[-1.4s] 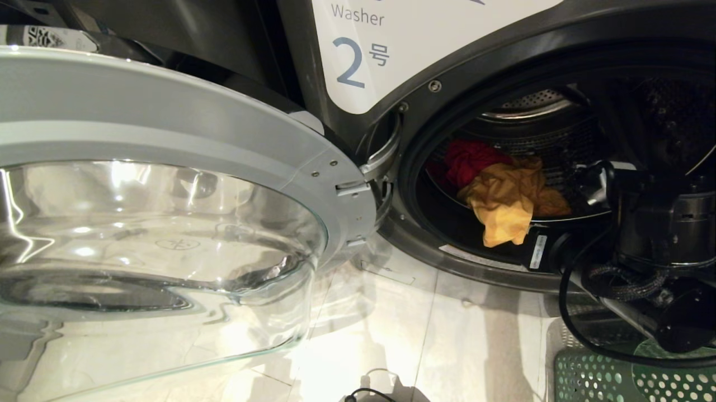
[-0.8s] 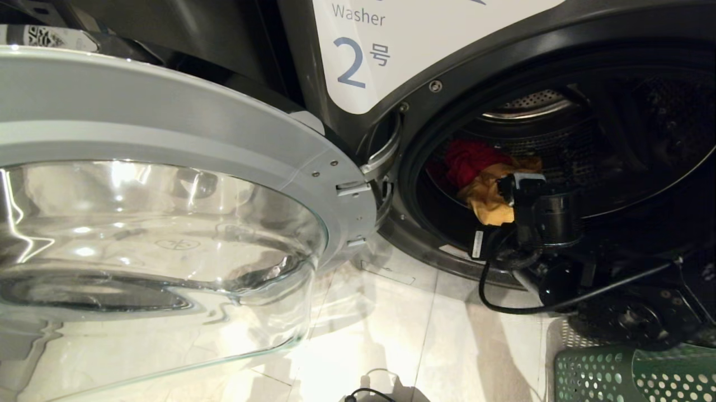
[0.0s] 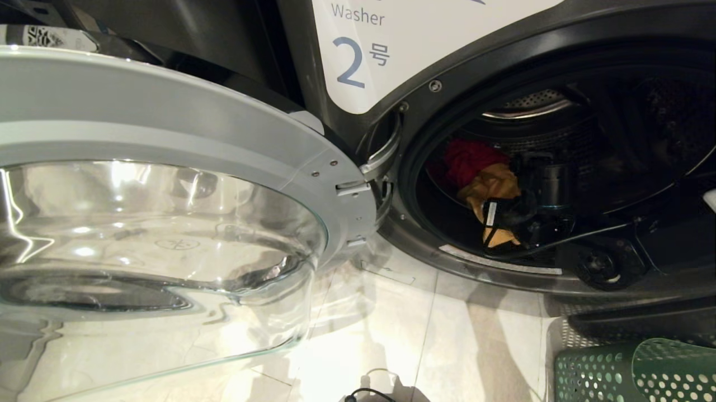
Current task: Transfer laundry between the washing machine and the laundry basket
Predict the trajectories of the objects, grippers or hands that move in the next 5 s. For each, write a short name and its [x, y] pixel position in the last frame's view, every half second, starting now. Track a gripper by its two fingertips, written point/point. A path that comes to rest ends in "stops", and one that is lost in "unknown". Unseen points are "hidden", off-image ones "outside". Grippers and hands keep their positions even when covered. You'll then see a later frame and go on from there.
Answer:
right gripper: [491, 209]/[515, 198] [489, 207]/[512, 196] [486, 205]/[510, 194] [484, 203]/[508, 192] [483, 195]/[507, 185] [482, 198]/[507, 186] [485, 205]/[504, 187] [485, 207]/[503, 187] stops

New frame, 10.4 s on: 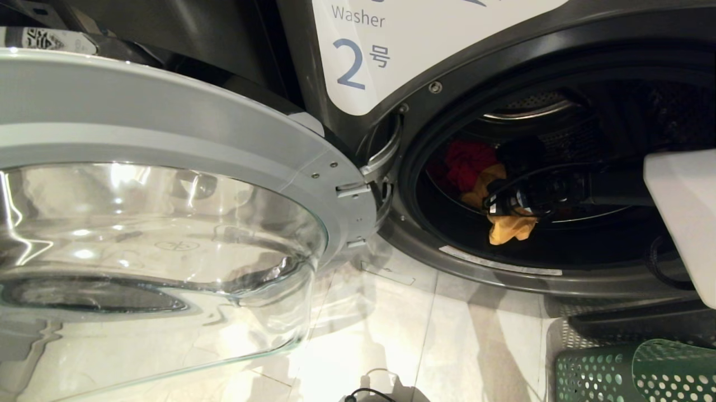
yellow garment: [511, 200] [511, 200] [511, 200] [511, 200] [511, 200] [511, 200] [511, 200] [512, 203] [516, 209] [516, 211] [519, 223]
pink-red garment: [473, 164] [473, 164] [473, 164] [473, 164] [473, 164] [473, 164] [474, 164] [474, 167] [473, 180] stops
right gripper: [490, 208]/[506, 186] [490, 204]/[503, 187] [489, 201]/[500, 187] [489, 199]/[497, 189] [490, 197]/[494, 191] [490, 197]/[494, 191] [491, 193]/[495, 188] [494, 191]/[498, 185] [500, 200]/[503, 194] [499, 209]/[502, 203] [504, 217]/[508, 212]

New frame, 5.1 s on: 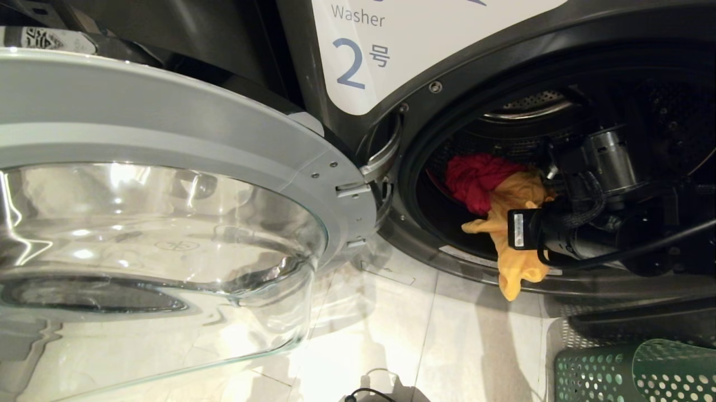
yellow garment: [520, 227] [541, 242] [573, 245] [590, 236] [609, 238] [638, 249] [650, 267] [647, 286] [646, 300] [648, 313] [650, 317]
pink-red garment: [480, 182] [486, 207] [500, 232] [508, 242] [521, 253] [543, 268] [552, 281] [550, 293] [551, 315] [557, 340] [562, 345]
right gripper: [507, 220]/[510, 214] [548, 234]/[551, 227] [596, 229]/[600, 222] [622, 214]/[625, 208] outside outside outside outside outside outside outside

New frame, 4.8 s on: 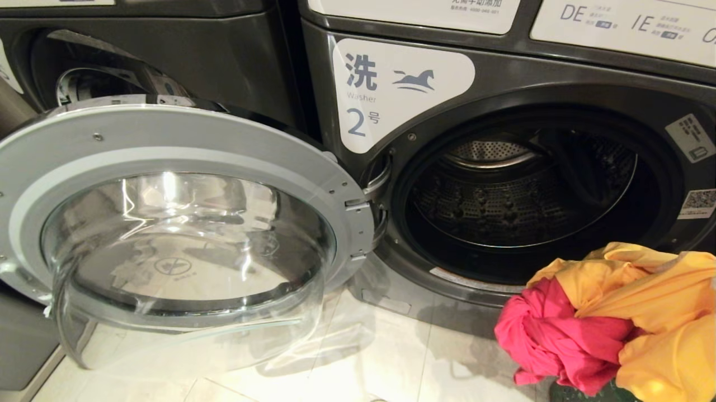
yellow garment: [649, 313] [652, 324] [653, 332] [650, 335] [643, 335] [636, 335] [632, 340] [632, 351] [625, 354] [577, 326] [524, 310]
pink-red garment: [559, 338] [566, 355] [572, 369] [574, 377] [563, 374] [552, 371] [546, 371] [546, 375] [543, 374] [506, 341] [467, 318]
right gripper: outside outside outside outside outside outside outside outside [655, 334]/[659, 328] [586, 297]/[590, 290] [524, 281]/[527, 274]

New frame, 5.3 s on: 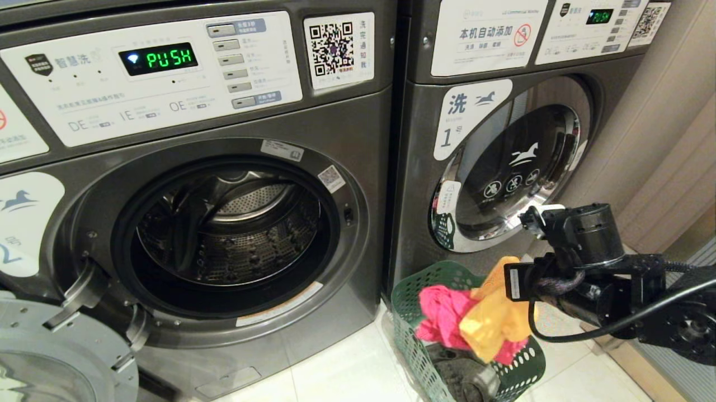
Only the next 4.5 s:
yellow garment: [502, 312] [505, 320] [507, 329] [512, 343] [475, 360] stops
pink-red garment: [458, 320] [463, 328] [469, 336] [486, 351] [494, 378] stops
right gripper: [499, 281]/[502, 275] [497, 290]/[503, 280] [494, 299]/[503, 286] [491, 311]/[506, 289] [488, 310]/[504, 288] [495, 308]/[511, 289] [541, 329]/[552, 315] [582, 359]/[591, 348] [609, 390]/[619, 380] [613, 400]/[623, 392]

